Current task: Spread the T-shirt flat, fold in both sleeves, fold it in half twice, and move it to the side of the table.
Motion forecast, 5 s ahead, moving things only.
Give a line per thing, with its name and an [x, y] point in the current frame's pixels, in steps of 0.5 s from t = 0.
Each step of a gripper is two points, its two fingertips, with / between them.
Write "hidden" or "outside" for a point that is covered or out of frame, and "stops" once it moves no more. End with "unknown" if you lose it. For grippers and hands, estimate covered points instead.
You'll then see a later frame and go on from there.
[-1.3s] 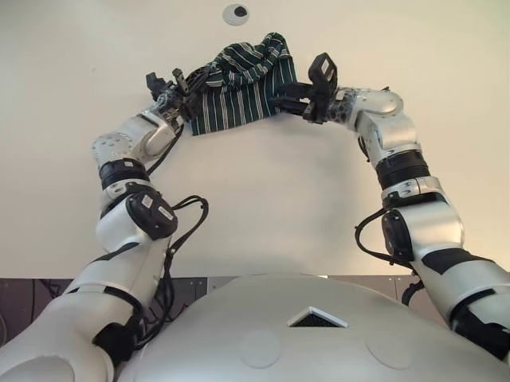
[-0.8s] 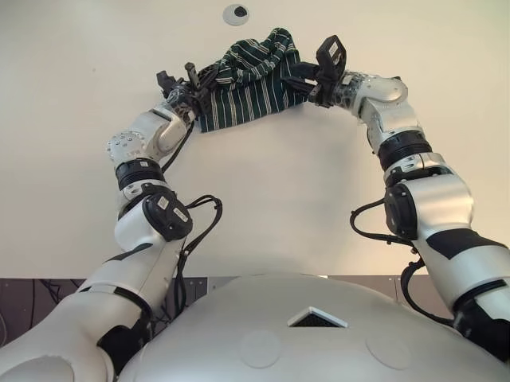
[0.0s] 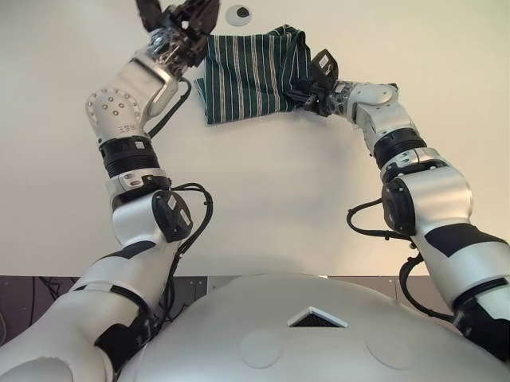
green striped T-shirt: [255, 76] [258, 71] [259, 74] [272, 82] [281, 83] [291, 86] [302, 89] [308, 91] [307, 91] [367, 69] [393, 64]
left gripper: [210, 0]/[220, 0] [232, 48]/[255, 56] [232, 88]/[257, 99] [238, 93]/[262, 104] [232, 89]/[253, 101] [250, 84]/[271, 98] [275, 78]/[296, 96] [282, 37]/[312, 50] [197, 0]/[237, 1] [177, 0]/[219, 0] [182, 0]/[222, 0]
right gripper: [283, 92]/[291, 82] [287, 61]/[299, 49] [275, 78]/[285, 63] [296, 101]/[304, 84] [339, 110]/[348, 94] [348, 85]/[357, 74] [348, 51]/[358, 45] [341, 25]/[351, 22] [311, 72]/[328, 64] [364, 79]/[377, 72] [393, 57]/[409, 53]

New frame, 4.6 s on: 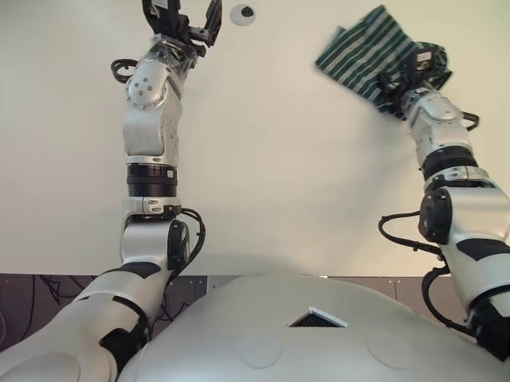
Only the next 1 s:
green striped T-shirt: [382, 64] [395, 64] [409, 64]
left gripper: [176, 0]/[219, 0] [184, 0]/[223, 0] [191, 0]/[227, 0]
right gripper: [379, 78]/[390, 71] [397, 52]/[414, 48] [415, 25]/[438, 25]

